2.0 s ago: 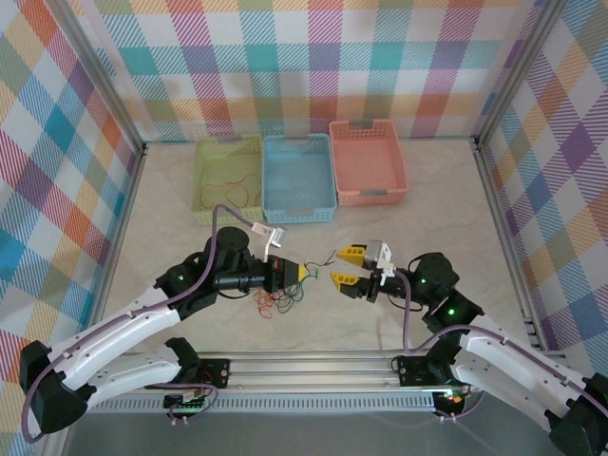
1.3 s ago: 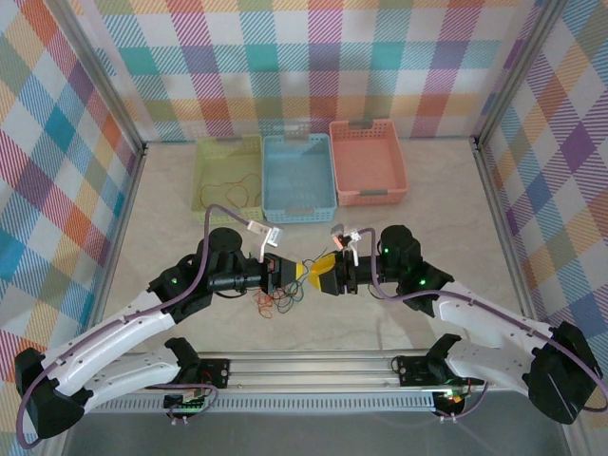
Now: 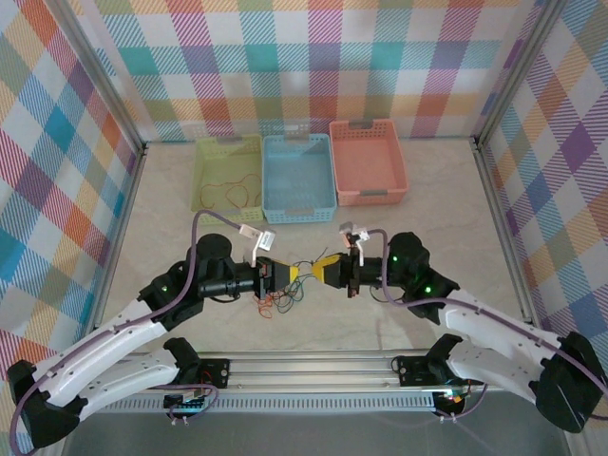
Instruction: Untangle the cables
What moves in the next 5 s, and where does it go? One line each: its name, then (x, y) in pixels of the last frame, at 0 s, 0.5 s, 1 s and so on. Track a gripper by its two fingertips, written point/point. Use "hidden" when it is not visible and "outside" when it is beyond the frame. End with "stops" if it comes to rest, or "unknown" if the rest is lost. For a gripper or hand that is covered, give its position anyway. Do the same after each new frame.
black cable: (305, 264) (284, 256) (262, 205) (256, 100) (269, 97) (291, 122) (294, 172) (289, 192) stops
robot's left gripper: (296, 270)/(297, 270) (278, 261)/(279, 261) (246, 143)/(247, 143) (220, 49)/(220, 49) (255, 42)/(256, 42) (275, 53)/(275, 53) (287, 151)/(291, 151) (271, 156)/(288, 153) (248, 252)/(263, 249) (239, 264)/(254, 261) (238, 264)/(253, 261)
robot's right gripper: (313, 268)/(314, 267) (332, 265)/(334, 264) (331, 256)/(345, 249) (335, 252)/(350, 244) (339, 255)/(354, 243) (340, 257)/(356, 245) (341, 257)/(358, 244) (339, 259)/(355, 245) (301, 245)/(315, 234) (281, 263)/(293, 254) (288, 284)/(296, 274)

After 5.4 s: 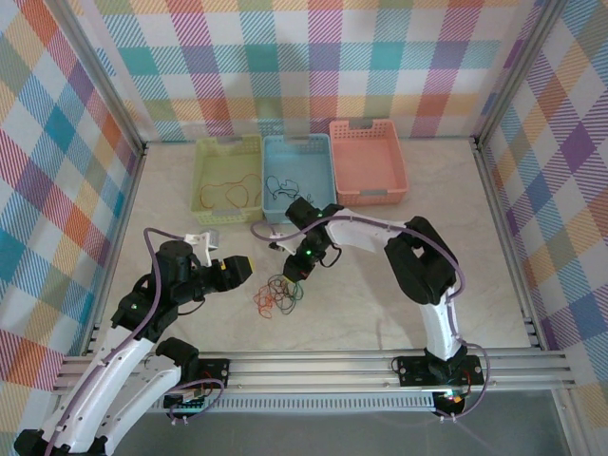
green cable: (288, 290) (286, 284) (285, 277) (283, 272) (281, 269) (279, 266) (280, 260) (282, 256) stops
orange cable: (266, 300) (270, 300) (274, 300) (276, 300) (276, 299) (276, 298) (275, 296) stops
robot's left gripper: (238, 266)/(252, 263) (246, 262)/(260, 259) (269, 262)/(284, 264) (276, 260)/(282, 261) (271, 257)/(271, 257) (263, 257)/(263, 257) (262, 250)/(263, 250) (266, 245)/(266, 245) stops
robot's right gripper: (288, 280)/(288, 279) (286, 263)/(286, 262) (286, 259)/(286, 258) (285, 260)/(285, 260) (285, 259)/(285, 258) (286, 258)/(287, 257) (294, 261)/(301, 246) (304, 264)/(312, 247) (302, 239)/(315, 228) (293, 245)/(303, 243) (299, 242)/(299, 242)

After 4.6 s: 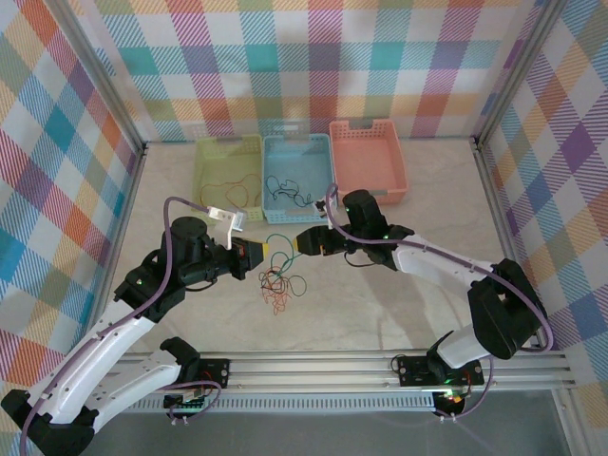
green cable: (282, 255) (283, 252) (316, 244) (347, 241) (333, 252) (330, 262) (328, 268) (323, 261) (321, 261) (318, 261) (309, 259)
black cable: (282, 283) (284, 281) (319, 262) (353, 245) (339, 261) (332, 269) (329, 275) (322, 270) (320, 268) (316, 267) (305, 265)
orange cable: (276, 292) (276, 292) (309, 272) (341, 254) (331, 267) (329, 275) (324, 286) (313, 280) (310, 271) (307, 268) (296, 267)
robot's left gripper: (267, 246)/(267, 246) (263, 244)/(264, 244) (226, 257)/(227, 257) (221, 260)/(222, 260) (266, 255)/(278, 257) (284, 247)/(301, 253) (281, 254)/(299, 261) (290, 265)/(306, 277) (300, 267)/(316, 285) (311, 262)/(322, 276) (311, 266)/(312, 267)
robot's right gripper: (293, 245)/(302, 243) (303, 238)/(303, 238) (372, 214)/(372, 214) (389, 218)/(389, 218) (370, 214)/(370, 214) (364, 214)/(364, 214) (352, 214)/(352, 214) (342, 198)/(342, 198) (333, 198)/(333, 197) stops

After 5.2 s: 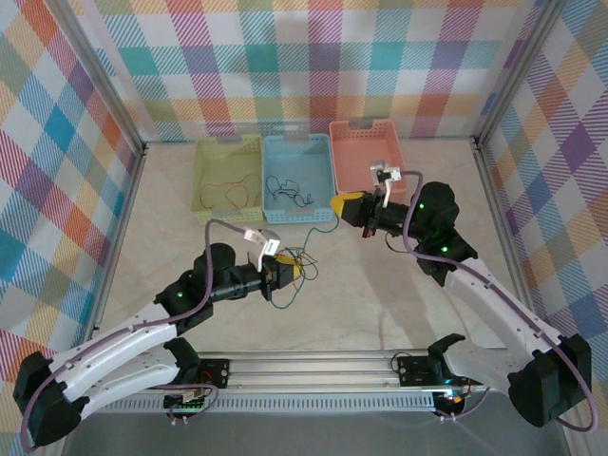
green cable: (303, 257) (299, 254) (321, 239) (336, 231) (338, 234) (339, 238) (385, 229) (388, 192) (394, 149) (376, 140) (362, 148)
black cable: (298, 263) (278, 261) (274, 262) (267, 264) (257, 267) (238, 269) (233, 265) (237, 265) (243, 265) (247, 266) (250, 269)
orange cable: (289, 266) (268, 274) (262, 276) (257, 277) (250, 277) (236, 279) (226, 275) (229, 276) (235, 276) (238, 276) (240, 277)
robot's left gripper: (300, 264)/(300, 265) (275, 268)/(276, 268) (265, 276)/(266, 276) (260, 278)/(261, 278) (250, 279)/(250, 279) (235, 276)/(236, 277) (224, 275)/(224, 275) (227, 275)/(227, 275) (234, 275)/(235, 275) (238, 275)/(238, 276) (239, 277)/(240, 277)
robot's right gripper: (332, 202)/(332, 201) (359, 202)/(360, 202) (394, 195)/(394, 195) (419, 196)/(419, 196) (440, 200)/(440, 200) (447, 209)/(448, 210) (452, 211)/(452, 211) (457, 168)/(457, 168) (460, 127)/(460, 127) (438, 127)/(439, 128) (409, 146)/(410, 148)

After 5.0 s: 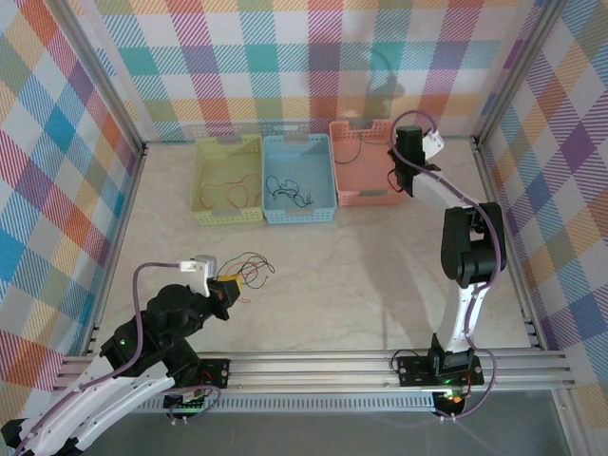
black cable: (250, 269) (253, 271) (268, 270) (291, 270) (307, 279) (313, 283) (313, 283) (313, 283) (314, 283) (315, 283) (312, 273)
orange cable: (240, 277) (244, 279) (260, 279) (282, 280) (291, 289) stops
robot's left gripper: (239, 278)/(240, 278) (243, 281)/(244, 281) (255, 278)/(255, 279) (282, 279)/(282, 279) (279, 272)/(297, 275) (287, 273)/(303, 275) (289, 276)/(302, 278) (285, 278)/(299, 279) (289, 283)/(298, 284) (296, 278)/(296, 278) (302, 256)/(303, 257)
robot's right gripper: (408, 149)/(410, 151) (399, 159)/(406, 169) (383, 173)/(395, 182) (334, 239)/(346, 233) (328, 246)/(338, 237) (335, 245)/(347, 234) (338, 243)/(352, 233) (338, 242)/(353, 232) (338, 242)/(354, 232) (338, 242)/(354, 232) (334, 254)/(348, 237)

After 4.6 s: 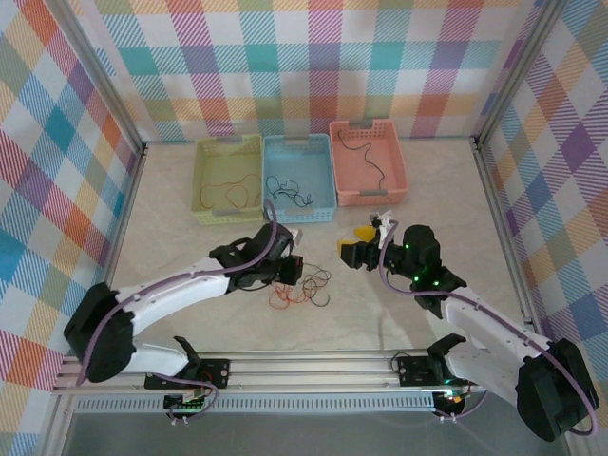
black cable: (315, 283) (311, 273) (311, 274) (308, 271) (292, 276) (277, 282) (274, 269) (280, 256) (283, 252) stops
orange cable: (294, 294) (289, 294) (292, 294) (307, 290) (327, 280) (347, 269) (351, 268) hidden hidden hidden hidden
robot's left gripper: (300, 269)/(300, 269) (302, 258)/(302, 258) (306, 260)/(306, 260) (309, 259)/(310, 259) (298, 261)/(298, 262) (266, 259)/(266, 259) (257, 250)/(257, 250) (265, 235)/(265, 236) (267, 234)/(268, 234) stops
robot's right gripper: (338, 242)/(354, 232) (330, 258)/(342, 239) (313, 267)/(326, 246) (315, 246)/(334, 231) (333, 236)/(356, 227) (350, 235)/(373, 232) (347, 231)/(367, 226) (325, 266)/(333, 246) (291, 289)/(293, 264) (289, 277)/(291, 267) (289, 270)/(289, 269)

